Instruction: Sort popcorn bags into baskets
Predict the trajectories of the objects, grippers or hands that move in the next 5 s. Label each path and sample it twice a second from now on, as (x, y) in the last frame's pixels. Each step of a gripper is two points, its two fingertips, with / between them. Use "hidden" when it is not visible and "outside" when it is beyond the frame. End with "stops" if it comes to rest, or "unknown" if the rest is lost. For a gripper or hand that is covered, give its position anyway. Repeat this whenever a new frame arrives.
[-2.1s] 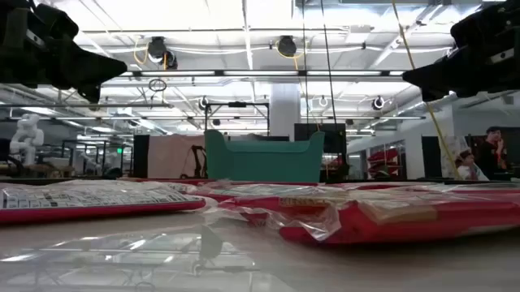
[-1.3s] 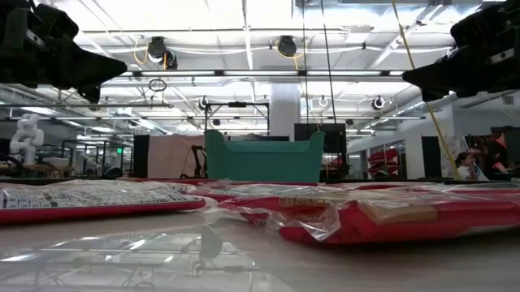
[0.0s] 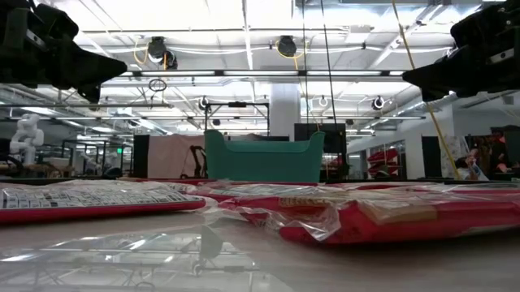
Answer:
robot's left gripper: (126, 68)/(124, 66) (126, 68)/(124, 66) (126, 67)/(124, 65) (124, 16)/(123, 12) outside outside outside (192, 14)/(193, 13) (179, 65)/(179, 63) (196, 95)/(194, 86) (214, 127)/(205, 121)
robot's right gripper: (406, 91)/(406, 91) (406, 91)/(406, 91) (406, 91)/(406, 91) (406, 91)/(406, 91) (406, 91)/(406, 91) (406, 91)/(406, 91) (403, 59)/(403, 59) (398, 35)/(398, 35) outside outside (341, 15)/(341, 15)

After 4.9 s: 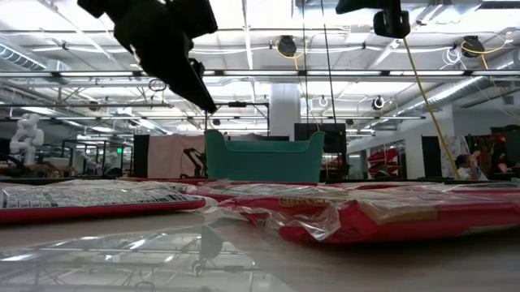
red popcorn bag: (263, 185) (263, 185) (267, 184) (269, 171) (270, 150) (267, 124) (262, 97) (257, 69) (256, 71) (258, 84) (266, 110)
robot's left gripper: (215, 114)/(207, 105) (219, 156)/(213, 164) (216, 185)/(211, 193) (237, 190)/(236, 190) (248, 124)/(248, 124) (243, 61)/(243, 61) (237, 25)/(237, 25) (231, 21)/(231, 21) (229, 17)/(229, 17) (246, 37)/(246, 37) (263, 66)/(263, 66)
robot's right gripper: (339, 13)/(339, 13) (350, 21)/(350, 21) (353, 33)/(353, 33) (350, 31)/(350, 31) (331, 3)/(331, 3) outside outside outside outside (281, 42)/(292, 63) (282, 64)/(295, 89)

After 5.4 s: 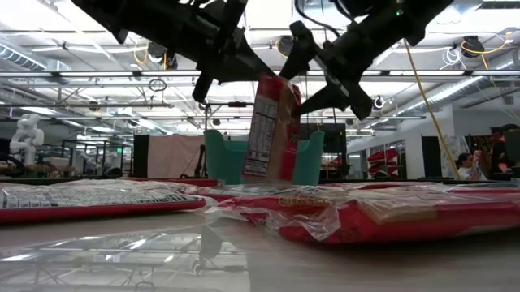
red popcorn bag: (272, 131) (266, 124) (260, 117) (274, 89) (294, 56) (302, 39) (294, 48) (278, 59) (270, 73) (269, 108) (267, 138)
robot's left gripper: (274, 75)/(274, 75) (276, 73)/(277, 72) (254, 54)/(258, 38) (201, 44)/(207, 28) (205, 32)/(212, 17) (207, 43)/(215, 28) (215, 41)/(224, 24) (214, 55)/(222, 36) (217, 51)/(223, 34) (217, 51)/(223, 36) (213, 58)/(219, 45)
robot's right gripper: (274, 93)/(292, 117) (278, 110)/(285, 119) (280, 105)/(282, 107) (294, 29)/(295, 31) (316, 16)/(316, 18) (313, 30)/(313, 31) (302, 33)/(303, 34) (283, 39)/(283, 40) (276, 69)/(277, 70) (273, 108)/(274, 109) (272, 128)/(273, 129)

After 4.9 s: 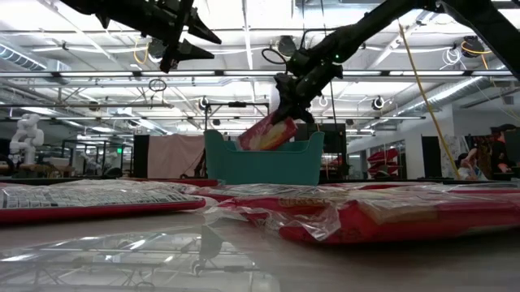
red popcorn bag: (168, 182) (168, 182) (168, 182) (168, 182) (168, 182) (168, 182) (170, 182) (178, 174) (188, 159) (193, 142) (208, 127)
robot's left gripper: (214, 56)/(221, 42) (208, 65)/(215, 53) (206, 67)/(213, 56) (196, 89)/(204, 78) (149, 133)/(160, 124) (108, 169)/(126, 157) (118, 194)/(132, 184) (142, 178)/(142, 177) (159, 138)/(159, 137) (174, 98)/(174, 98) (191, 80)/(191, 80)
robot's right gripper: (272, 125)/(273, 126) (269, 133)/(269, 134) (266, 137)/(270, 141) (269, 137)/(276, 142) (274, 82)/(281, 90) (272, 57)/(279, 68) (270, 54)/(276, 65) (274, 57)/(280, 68) (275, 52)/(279, 65) (240, 23)/(245, 43) (223, 57)/(223, 78)

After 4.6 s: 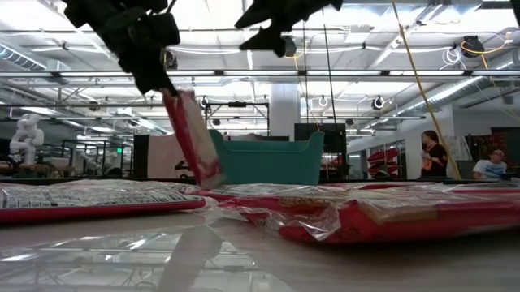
red popcorn bag: (193, 139) (211, 124) (222, 124) (247, 117) (262, 75) (259, 49) (247, 40) (244, 32) (250, 31) (250, 39) (250, 44)
robot's left gripper: (178, 93)/(178, 93) (194, 74)/(194, 74) (200, 74)/(200, 74) (203, 74)/(206, 68) (195, 81)/(203, 69) (206, 63)/(213, 50) (210, 36)/(216, 12) (208, 44)/(215, 21) (221, 54)/(225, 27) (225, 49)/(226, 44) (225, 46)/(225, 44)
robot's right gripper: (234, 29)/(238, 50) (221, 62)/(221, 84) (220, 72)/(219, 79) (240, 77)/(240, 77) (262, 43)/(262, 43) (270, 24)/(270, 24) (263, 24)/(263, 24) (273, 21)/(273, 21) (275, 23)/(275, 23) (272, 33)/(272, 33) (271, 41)/(271, 42)

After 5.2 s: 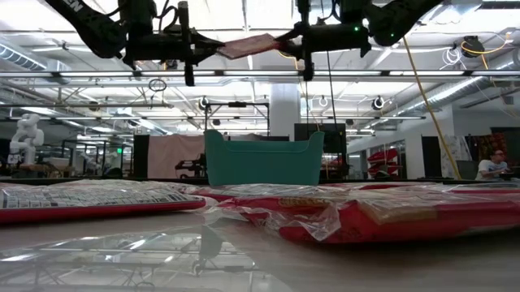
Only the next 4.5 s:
red popcorn bag: (249, 46) (258, 58) (262, 112) (260, 135) hidden hidden hidden hidden hidden hidden
red popcorn bag: (375, 187) (375, 187) (375, 187) (375, 187) (375, 187) (375, 187) (375, 187) (375, 187) (371, 185) (365, 185)
robot's left gripper: (224, 45)/(224, 44) (235, 45)/(235, 44) (246, 95)/(246, 94) (241, 122)/(242, 121) (239, 129)/(241, 128) (238, 86)/(240, 83) (218, 85)/(219, 81) (221, 81)/(222, 76) (230, 73)/(231, 68) (235, 69)/(237, 64)
robot's right gripper: (271, 42)/(272, 47) (305, 48)/(311, 60) (312, 51)/(318, 63) (311, 51)/(318, 63) (311, 51)/(318, 64) (338, 73)/(348, 85) (381, 101)/(396, 110) (415, 146)/(432, 155) (418, 182)/(438, 191) (406, 181)/(426, 192)

